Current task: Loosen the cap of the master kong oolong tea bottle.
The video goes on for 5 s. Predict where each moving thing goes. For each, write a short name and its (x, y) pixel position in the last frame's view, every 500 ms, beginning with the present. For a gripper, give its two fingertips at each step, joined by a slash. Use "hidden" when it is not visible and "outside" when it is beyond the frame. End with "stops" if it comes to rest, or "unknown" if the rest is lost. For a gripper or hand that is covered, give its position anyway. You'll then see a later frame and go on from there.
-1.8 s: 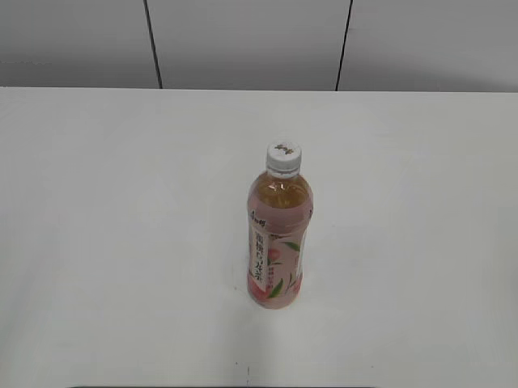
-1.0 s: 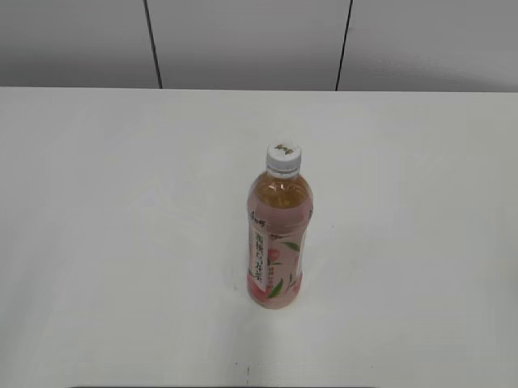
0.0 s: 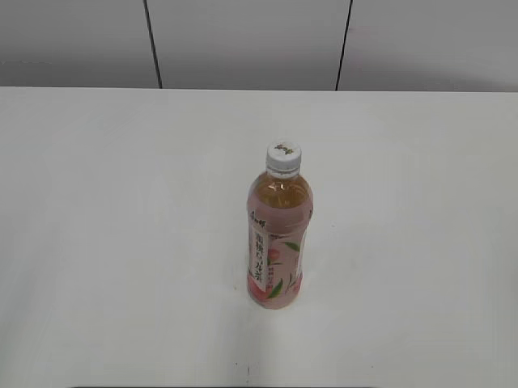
robot's left gripper: outside outside outside outside outside (49, 165)/(84, 178) (158, 202)/(185, 243) (199, 226)/(222, 266) (225, 218)/(245, 260) (240, 222)/(258, 264) (258, 206)/(276, 244)

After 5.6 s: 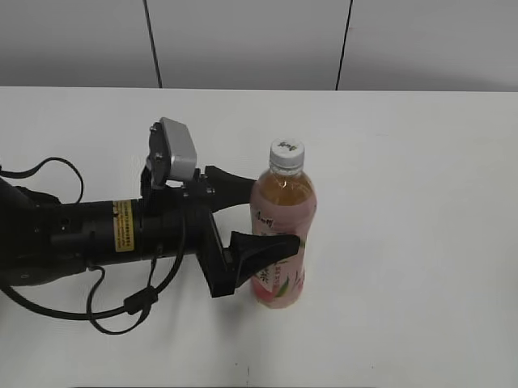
pink oolong tea bottle: (282, 229) (277, 223) (273, 217) (268, 210) (230, 193) (231, 194) stops
white bottle cap: (287, 153) (284, 147) (281, 142) (278, 136) (237, 120) (232, 120) (227, 120) stops
robot's left gripper: (274, 198)/(291, 235) (290, 213)/(312, 249) (291, 218)/(306, 241) (275, 200)/(290, 226) (235, 183)/(251, 205) (241, 186)/(256, 205) stops
robot's right gripper: outside outside outside outside outside outside outside (422, 144)/(454, 135) (294, 87)/(326, 80) (216, 106)/(250, 99) (220, 119)/(253, 111)

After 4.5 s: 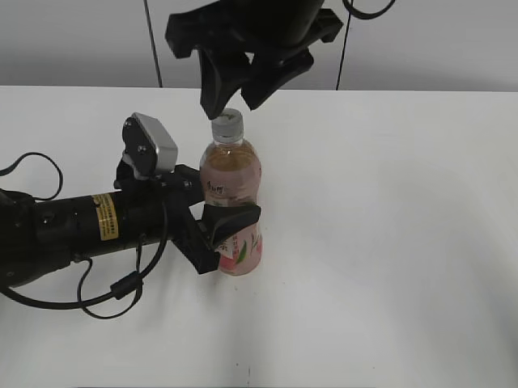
robot's right gripper: (215, 108)/(249, 101) (220, 119)/(254, 111) (209, 111)/(243, 104) (206, 117)/(240, 112) (206, 118)/(240, 112) (206, 118)/(240, 112) (206, 120)/(241, 114) (214, 124)/(240, 119) (215, 126)/(238, 118) (223, 131)/(232, 113) (228, 133)/(227, 111)

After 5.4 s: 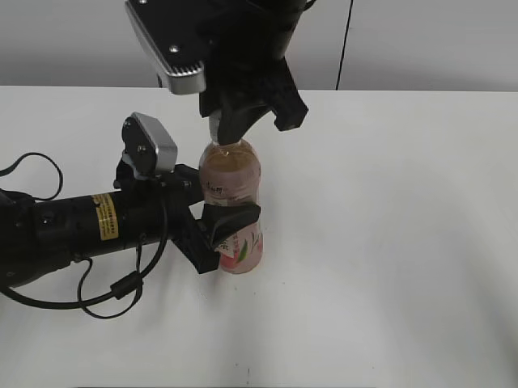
robot's right gripper: (233, 134)/(217, 113) (234, 133)/(208, 118) (227, 135)/(196, 113) (214, 126)/(206, 78) (192, 40)/(252, 38) (190, 70)/(248, 74) (199, 96)/(253, 97) (195, 107)/(247, 108) (203, 130)/(245, 129) (210, 129)/(241, 128) (219, 136)/(235, 122)

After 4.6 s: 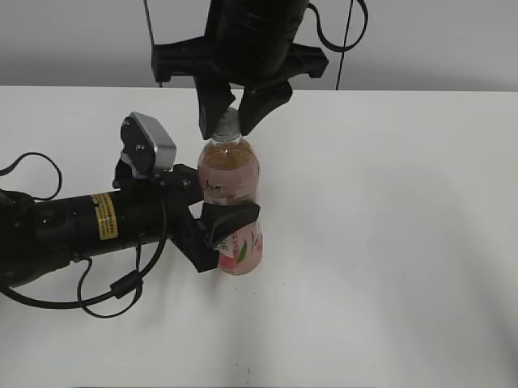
robot's right gripper: (212, 131)/(241, 127) (222, 138)/(232, 120) (223, 141)/(231, 117) (198, 119)/(237, 94) (183, 99)/(242, 101) (189, 98)/(241, 101) (206, 122)/(257, 121) (203, 123)/(250, 123) (215, 125)/(240, 120) (224, 130)/(231, 111) (229, 128)/(226, 108)

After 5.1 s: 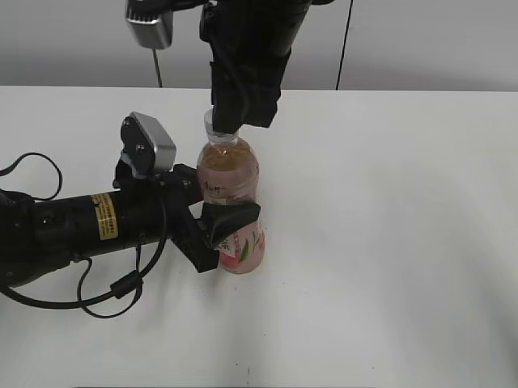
white bottle cap: (221, 120) (221, 120) (222, 120) (222, 120) (222, 120) (224, 121) (224, 123) (223, 125) (226, 119) (242, 91) (276, 74)
robot's left gripper: (242, 186)/(257, 206) (242, 186)/(256, 205) (242, 186)/(256, 206) (242, 186)/(257, 206) (242, 186)/(257, 206) (242, 186)/(257, 206) (243, 187)/(257, 207) (245, 189)/(258, 209) (246, 191)/(259, 213) stops
robot's right gripper: (229, 127)/(226, 108) (220, 117)/(220, 117) (221, 95)/(225, 84) (200, 102)/(259, 97) (198, 118)/(257, 120) (208, 126)/(248, 127) (216, 132)/(238, 122) (224, 140)/(224, 118) (236, 138)/(221, 117) (248, 106)/(232, 83) (294, 96)/(302, 78)

